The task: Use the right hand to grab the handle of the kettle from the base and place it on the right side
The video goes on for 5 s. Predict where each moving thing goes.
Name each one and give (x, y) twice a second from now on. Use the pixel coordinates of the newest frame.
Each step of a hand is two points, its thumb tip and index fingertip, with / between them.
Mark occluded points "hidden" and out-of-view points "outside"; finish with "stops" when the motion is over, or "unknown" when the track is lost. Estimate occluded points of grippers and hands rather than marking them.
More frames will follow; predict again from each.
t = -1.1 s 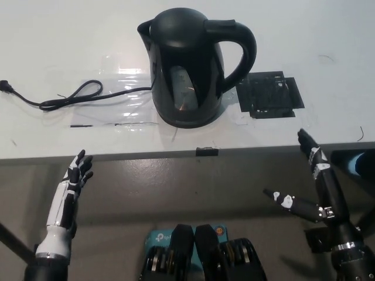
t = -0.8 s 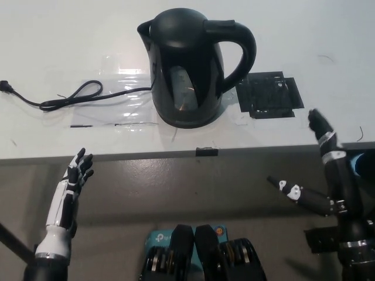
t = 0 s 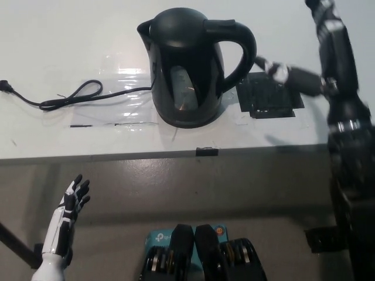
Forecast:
black electric kettle: (192, 64) (192, 64) (192, 64) (192, 64) (192, 64) (192, 64) (187, 63) (194, 59) (199, 46) (236, 27) (288, 7)
left hand: (71, 195)/(80, 175) (70, 194)/(80, 174) (70, 193)/(80, 172) (70, 192)/(80, 172) (70, 191)/(80, 171) (70, 190)/(80, 169) (70, 188)/(80, 167) (70, 186)/(80, 166) stops
right hand: (255, 59)/(308, 0) (234, 48)/(274, 0) (233, 80)/(261, 15) (229, 65)/(257, 1) (228, 64)/(254, 2) (226, 64)/(253, 5) (219, 49)/(246, 0) (233, 36)/(233, 7) (238, 20)/(240, 0) (277, 8)/(278, 0) (332, 0)/(331, 0)

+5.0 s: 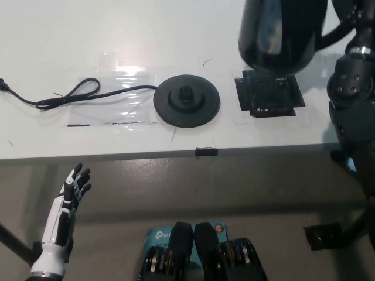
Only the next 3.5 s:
black electric kettle: (288, 7) (277, 50) (264, 59) stops
left hand: (70, 185)/(80, 163) (70, 186)/(81, 164) (70, 186)/(81, 164) (70, 187)/(81, 166) (71, 183)/(82, 162) (70, 180)/(81, 160) (69, 215)/(79, 197) (68, 215)/(79, 195)
right hand: (332, 0)/(331, 0) (319, 30)/(322, 8) (297, 42)/(326, 0) (303, 53)/(336, 0) (311, 78)/(362, 9) (296, 172)/(361, 101) (280, 221)/(329, 167) (282, 225)/(329, 172)

